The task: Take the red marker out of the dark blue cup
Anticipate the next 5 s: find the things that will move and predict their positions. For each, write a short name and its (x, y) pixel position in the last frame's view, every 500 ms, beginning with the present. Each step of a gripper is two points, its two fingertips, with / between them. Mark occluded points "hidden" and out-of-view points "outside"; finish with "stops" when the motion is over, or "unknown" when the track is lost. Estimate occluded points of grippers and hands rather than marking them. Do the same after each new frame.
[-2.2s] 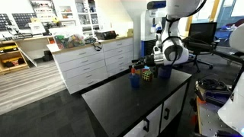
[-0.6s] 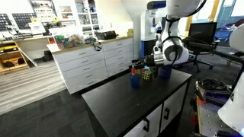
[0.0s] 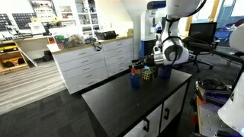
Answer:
gripper: (132, 62)/(130, 68) (132, 62)/(130, 68) (132, 62)/(130, 68) (132, 62)/(130, 68) (132, 62)/(130, 68) (132, 62)/(130, 68) (132, 63)/(130, 68) (132, 63)/(130, 69) (132, 64)/(130, 70) (133, 66)/(131, 71) (134, 67)/(131, 72)

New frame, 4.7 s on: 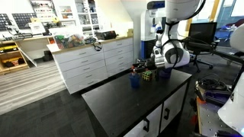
red marker: (134, 76) (134, 76) (134, 76) (133, 76) (133, 76) (133, 75) (133, 73) (133, 71) (133, 67) (131, 66) (127, 65)
gripper: (133, 66)/(131, 71) (133, 69)/(131, 73) (131, 71)/(131, 72) (132, 71)/(131, 72) (132, 70)/(131, 72) (132, 70)/(131, 71) (132, 68)/(131, 70) (132, 66)/(131, 67) (132, 61)/(131, 63) (130, 61)/(129, 63) (126, 60)/(126, 61)

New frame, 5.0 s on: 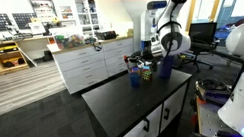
red marker: (127, 65) (125, 64) (124, 73) (126, 83) (129, 86) (133, 89) (136, 93) (138, 97) stops
gripper: (126, 60)/(126, 61) (124, 58)/(123, 60) (122, 68)/(122, 70) (123, 78)/(123, 81) (125, 83)/(126, 85) (129, 85)/(130, 88) (131, 92)/(133, 95) (132, 95)/(136, 101) (129, 90)/(136, 100) (127, 85)/(134, 95) (127, 84)/(134, 94)

